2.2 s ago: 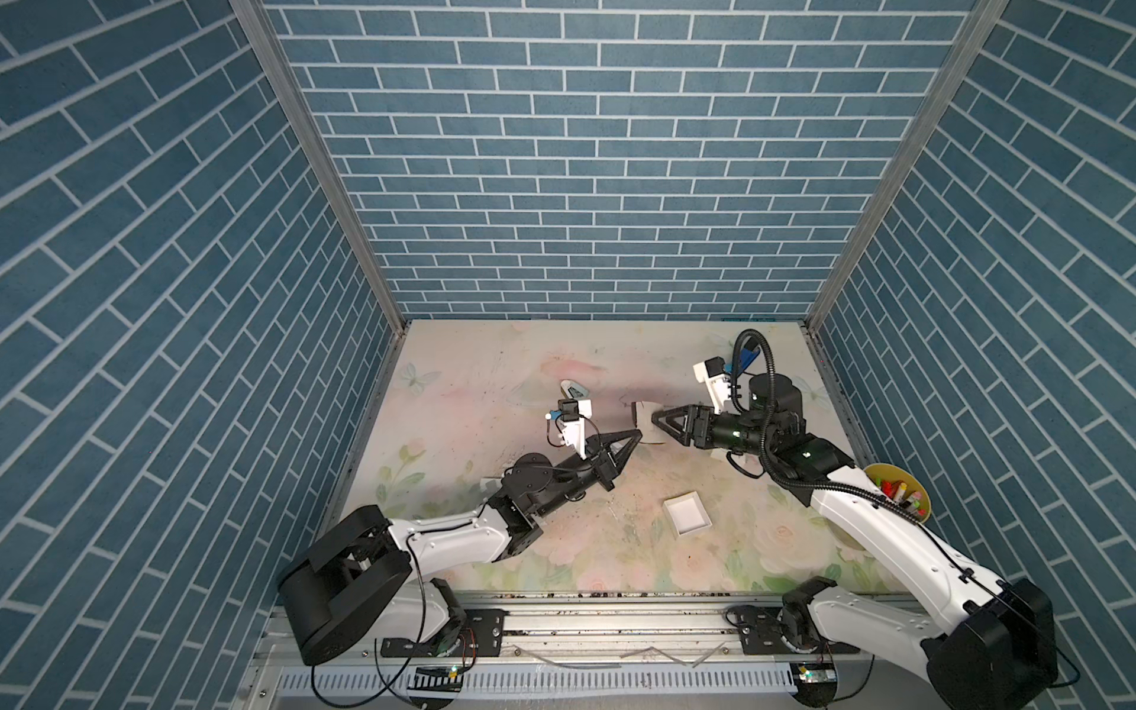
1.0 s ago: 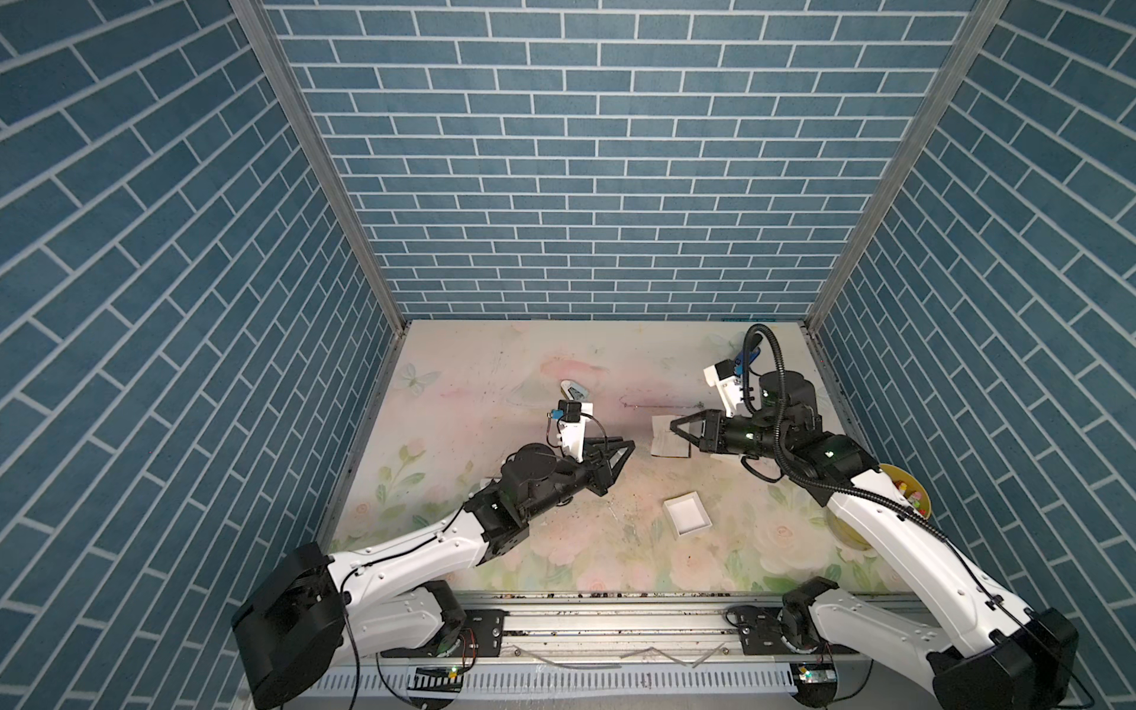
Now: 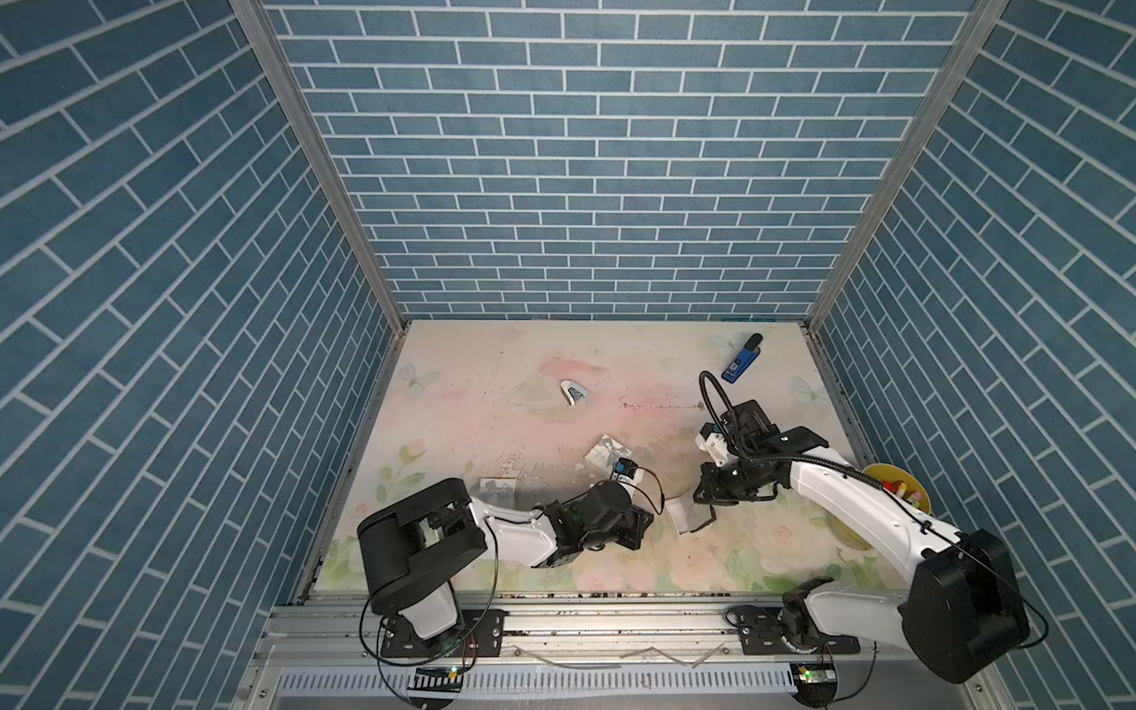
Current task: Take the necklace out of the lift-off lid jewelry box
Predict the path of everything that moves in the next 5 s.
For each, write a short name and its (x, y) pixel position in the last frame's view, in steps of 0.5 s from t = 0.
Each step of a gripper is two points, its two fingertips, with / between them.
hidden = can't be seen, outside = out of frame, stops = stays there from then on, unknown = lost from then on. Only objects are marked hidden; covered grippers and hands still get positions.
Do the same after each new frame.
robot's left gripper: (647, 516)/(653, 518) (664, 513)/(668, 515) (661, 507)/(666, 509) (665, 499)/(669, 500) (656, 491)/(663, 493) (649, 487)/(656, 489) (647, 497)/(655, 500) stops
robot's right gripper: (695, 499)/(696, 499) (686, 497)/(687, 497) (681, 499)/(682, 499) (684, 503)/(685, 503) (685, 505)/(686, 505) (682, 503)/(699, 506) (699, 495)/(709, 497) (700, 510)/(702, 510) (693, 511)/(694, 511) (692, 499)/(698, 500) (682, 520)/(688, 520)

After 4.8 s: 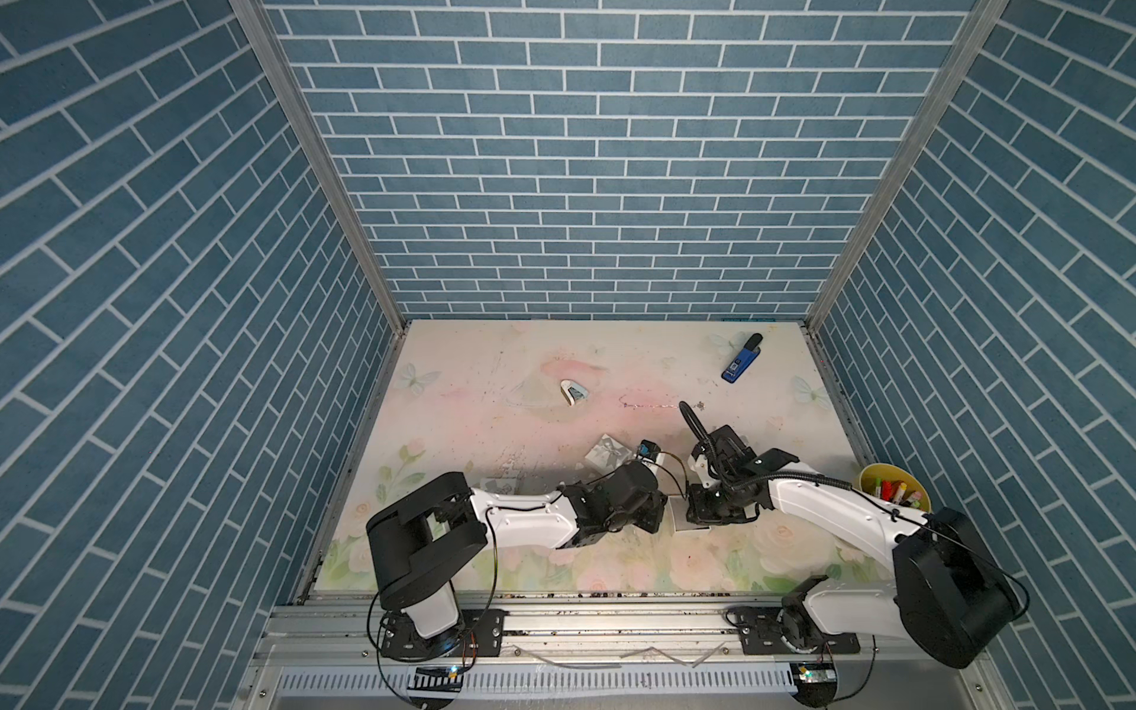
grey foam insert: (690, 515) (673, 493) (666, 486) stops
white jewelry box base: (690, 515) (673, 494) stops
white box lid with bow: hidden hidden hidden hidden (730, 451) (730, 451) (726, 449) (723, 447) (722, 446) (720, 446) (706, 455)
robot's left gripper: (659, 496)/(666, 500) (650, 493)/(659, 496) (625, 465)/(642, 472) (631, 467)/(645, 472) (671, 456)/(684, 462) (693, 449)/(705, 455) (694, 450)/(706, 457) (693, 450)/(705, 456) (690, 449)/(702, 455) (679, 454)/(691, 460) (656, 461)/(668, 466)
robot's right gripper: (687, 519)/(694, 519) (667, 502)/(673, 502) (669, 488)/(678, 487) (705, 446)/(728, 448) (716, 437)/(748, 444) (721, 439)/(753, 447) (716, 435)/(747, 443) (716, 423)/(750, 434) (710, 431)/(743, 443) (708, 436)/(736, 445) (689, 436)/(718, 440)

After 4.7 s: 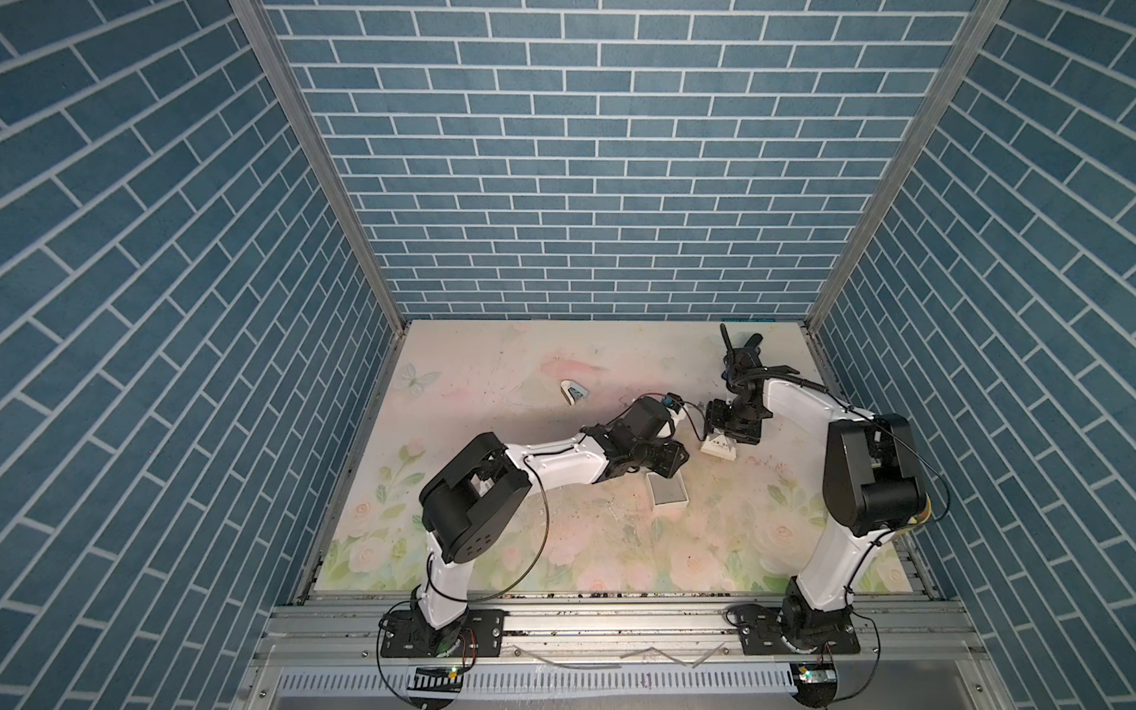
white box lid with bow: (719, 446) (698, 462) (683, 473) (675, 482) stops
robot's left gripper: (676, 450)/(687, 456) (637, 483)/(649, 487) (638, 488)/(647, 489) stops
robot's right gripper: (705, 432)/(733, 440) (678, 450)/(706, 451) (661, 466)/(687, 466) (657, 468)/(684, 468) (659, 477)/(686, 477) stops

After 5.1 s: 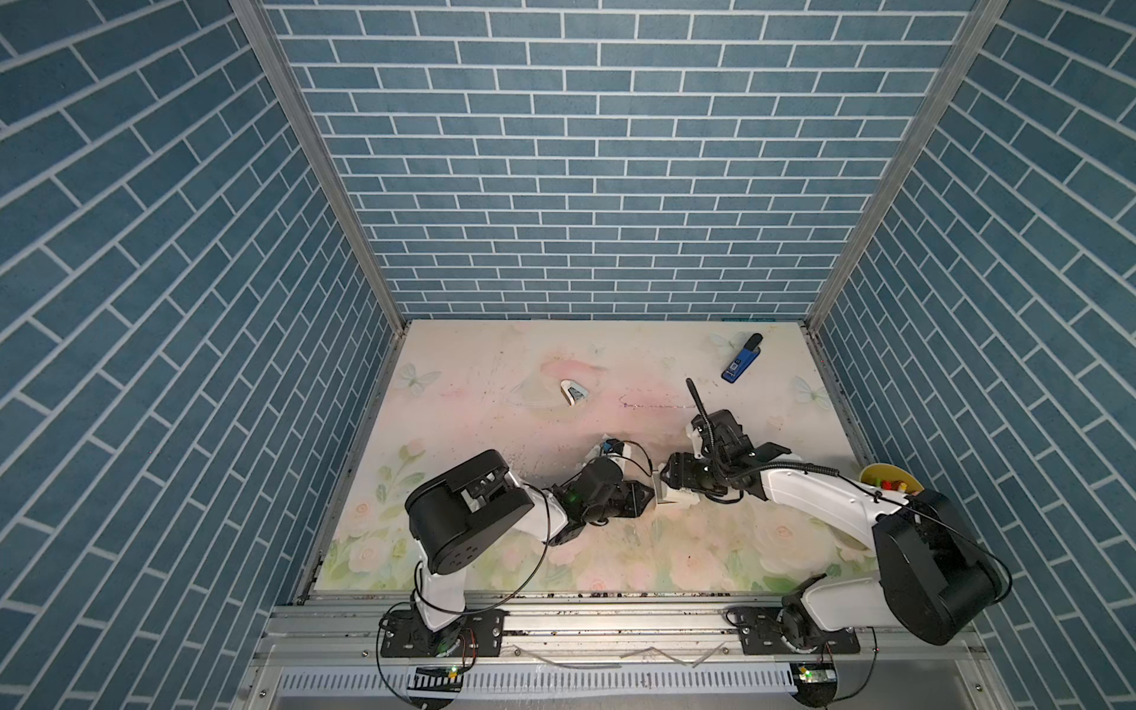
white jewelry box base: (673, 490) (675, 490) (675, 490) (675, 490) (675, 490) (677, 488) (677, 488) (678, 490) (682, 492) (694, 483) (725, 455)
white box lid with bow: (680, 488) (676, 486) (675, 486) (676, 486) (676, 485) (678, 485) (677, 485) (678, 486) (682, 488) (694, 479) (725, 451)
robot's left gripper: (645, 493)/(653, 493) (647, 495)/(655, 495) (646, 495)/(655, 495) (644, 493)/(652, 494) (643, 493)/(651, 494) (651, 487)/(658, 488) (651, 489)/(657, 490) (646, 491)/(653, 492) (649, 487)/(660, 488) (677, 477)/(684, 477) (712, 451)/(721, 451)
robot's right gripper: (661, 476)/(688, 482) (655, 475)/(684, 482) (652, 473)/(683, 479) (658, 476)/(691, 481) (672, 468)/(703, 476) (673, 474)/(693, 480) (671, 477)/(689, 481) (673, 483)/(693, 486) (681, 484)/(702, 487) (696, 475)/(716, 479) (721, 442)/(741, 449)

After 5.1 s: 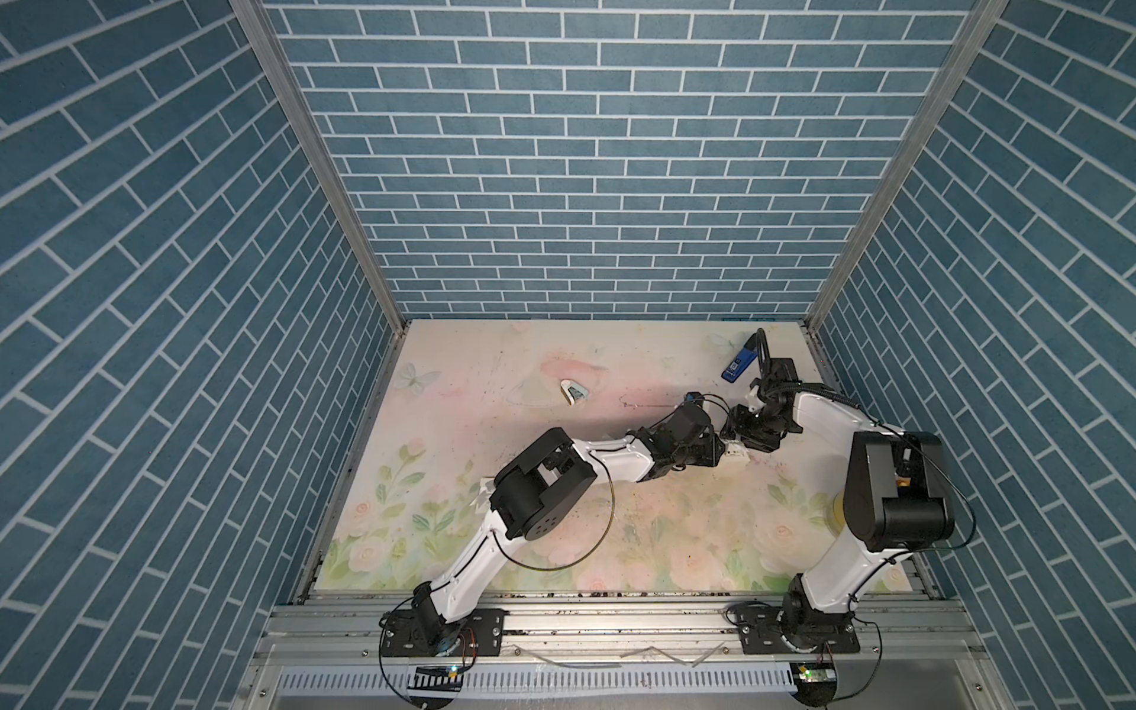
white box lid with bow: hidden (607, 456) (607, 456) (607, 456) (613, 460) (625, 466) (625, 465) (626, 465) (628, 466) (633, 468) (642, 471)
white box base with grey insert: hidden (607, 460) (607, 460) (607, 460) (613, 464) (625, 470) (625, 469) (626, 469) (628, 470) (633, 472) (642, 475)
robot's left gripper: (712, 446)/(725, 447) (688, 421)/(707, 426) (605, 411)/(624, 414) (579, 424)/(594, 425) (594, 448)/(605, 447) (611, 476)/(624, 474) (588, 460)/(609, 462) (561, 462)/(589, 469) (554, 464)/(584, 471) (538, 453)/(579, 462) (548, 451)/(585, 467)
robot's right gripper: (720, 436)/(742, 444) (725, 420)/(750, 430) (687, 445)/(712, 450) (642, 465)/(665, 473) (620, 458)/(643, 467) (622, 460)/(648, 467) (633, 456)/(663, 450) (615, 467)/(652, 452) (611, 471)/(647, 457) (613, 471)/(643, 459) (625, 476)/(654, 466)

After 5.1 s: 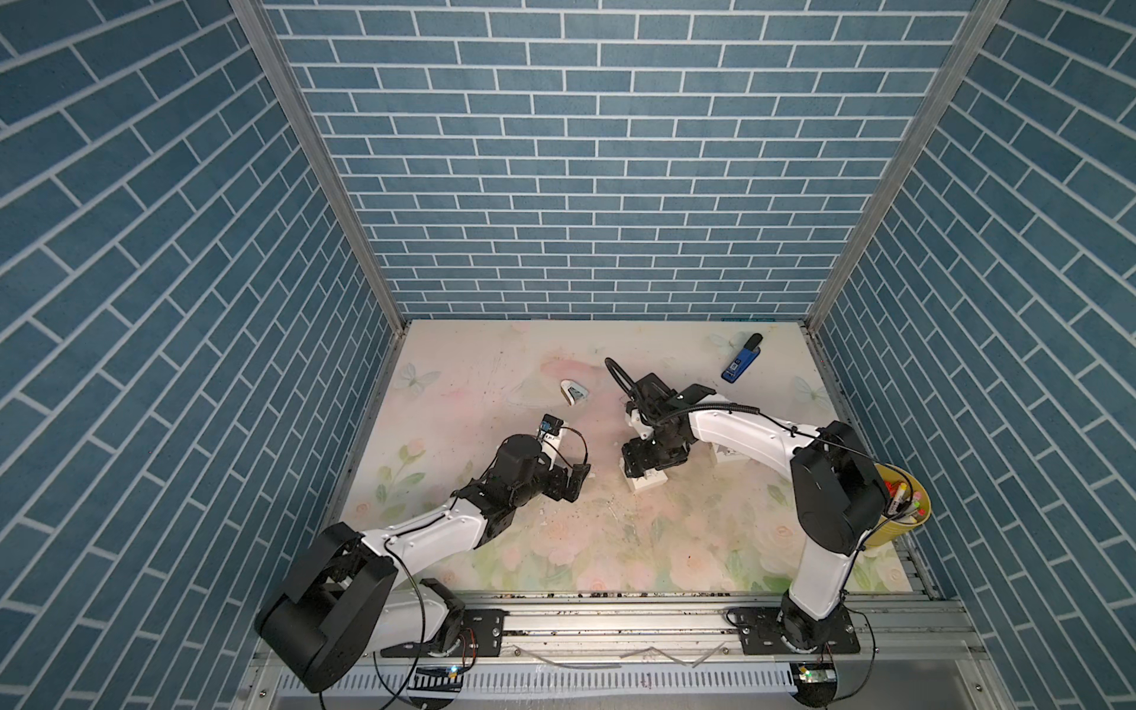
white box lid with bow: (644, 472) (650, 468) (654, 468) (654, 469) (655, 470) (656, 470) (657, 469) (658, 467) (661, 464) (674, 458) (689, 451)
robot's left gripper: (552, 450)/(588, 467) (584, 452)/(613, 485) (609, 461)/(632, 498) (627, 457)/(646, 497) (632, 463)/(647, 494) (633, 464)/(647, 491) (633, 463)/(648, 490) (631, 460)/(646, 487) (627, 463)/(643, 490) stops
robot's right gripper: (628, 474)/(656, 465) (634, 467)/(661, 463) (638, 469)/(664, 468) (639, 467)/(665, 466) (640, 469)/(665, 468) (638, 469)/(665, 468) (638, 468)/(664, 468) (640, 463)/(665, 463) (644, 459)/(669, 460) (659, 453)/(685, 455) (669, 445)/(698, 446)

